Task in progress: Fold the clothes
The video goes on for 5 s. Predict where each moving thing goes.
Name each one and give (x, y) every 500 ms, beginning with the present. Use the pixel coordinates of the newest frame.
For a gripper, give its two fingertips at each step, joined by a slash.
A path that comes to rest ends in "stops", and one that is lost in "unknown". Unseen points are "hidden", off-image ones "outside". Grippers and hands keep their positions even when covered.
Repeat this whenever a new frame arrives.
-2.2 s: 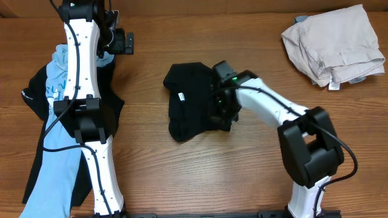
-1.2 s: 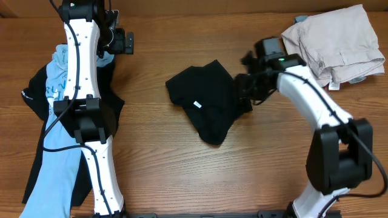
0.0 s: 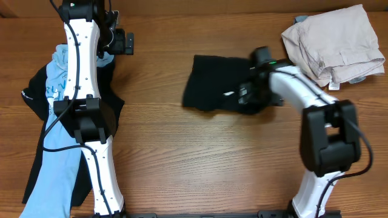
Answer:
black folded garment: (225, 84) (229, 84) (229, 84) (229, 84) (229, 84) (219, 81) (246, 70) (281, 27) (305, 32) (330, 38) (335, 39)
robot's right gripper: (248, 100)/(273, 102) (265, 59)/(288, 77) (236, 79)/(254, 101) (228, 90)/(240, 109) (230, 90)/(237, 103) (227, 88)/(231, 91) (256, 62)/(257, 62) (299, 17)/(300, 18) (354, 8)/(354, 9) (343, 32)/(350, 49) (356, 51)/(367, 72)

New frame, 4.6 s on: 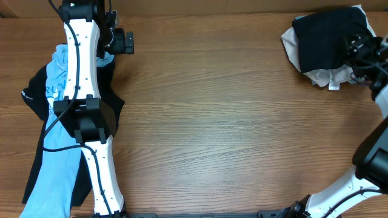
robot's right gripper: (347, 37)/(352, 55) (356, 49)/(369, 68) (325, 53)/(359, 60) (317, 63)/(350, 72) (290, 65)/(327, 67) (273, 102)/(304, 100) (268, 124)/(297, 119) stops

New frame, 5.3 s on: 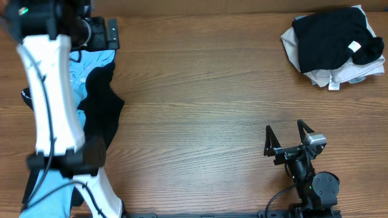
robot's left gripper: (81, 47)/(117, 42) (81, 55)/(126, 55) (103, 99)/(138, 97) (114, 115)/(145, 113) (117, 130)/(147, 130) (107, 132)/(137, 129) (97, 131)/(129, 127) stops

